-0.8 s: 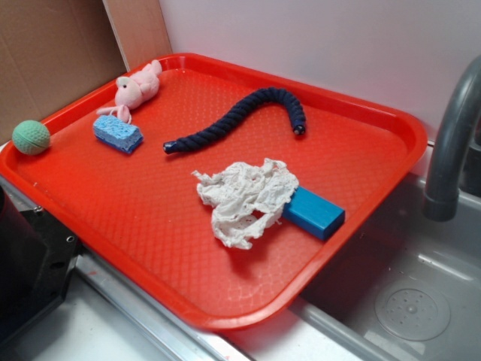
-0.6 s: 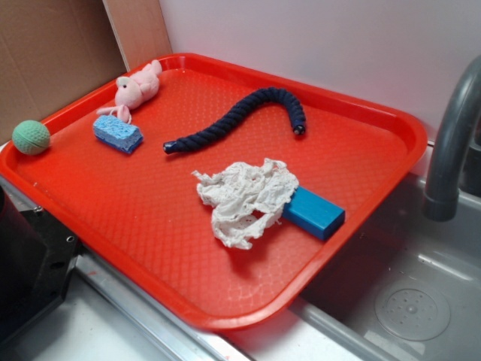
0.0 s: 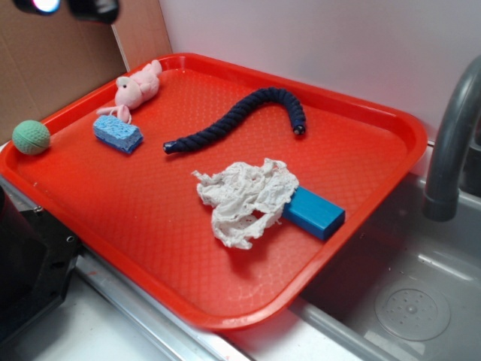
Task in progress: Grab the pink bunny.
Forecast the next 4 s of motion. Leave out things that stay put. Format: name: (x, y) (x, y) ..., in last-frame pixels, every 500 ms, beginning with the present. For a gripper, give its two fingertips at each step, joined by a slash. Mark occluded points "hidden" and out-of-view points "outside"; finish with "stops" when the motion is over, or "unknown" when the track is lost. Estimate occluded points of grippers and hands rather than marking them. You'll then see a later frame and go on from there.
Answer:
pink plush bunny: (135, 89) (135, 89) (135, 89) (136, 88) (138, 85) (136, 89) (117, 86) (35, 40) hidden
robot's right gripper: (40, 11)/(91, 16) (78, 26)/(130, 9) (103, 64)/(148, 51) (127, 76)/(172, 70) (141, 82)/(178, 83) (150, 88)/(173, 89) (139, 87)/(163, 89) (63, 35)/(86, 34) outside

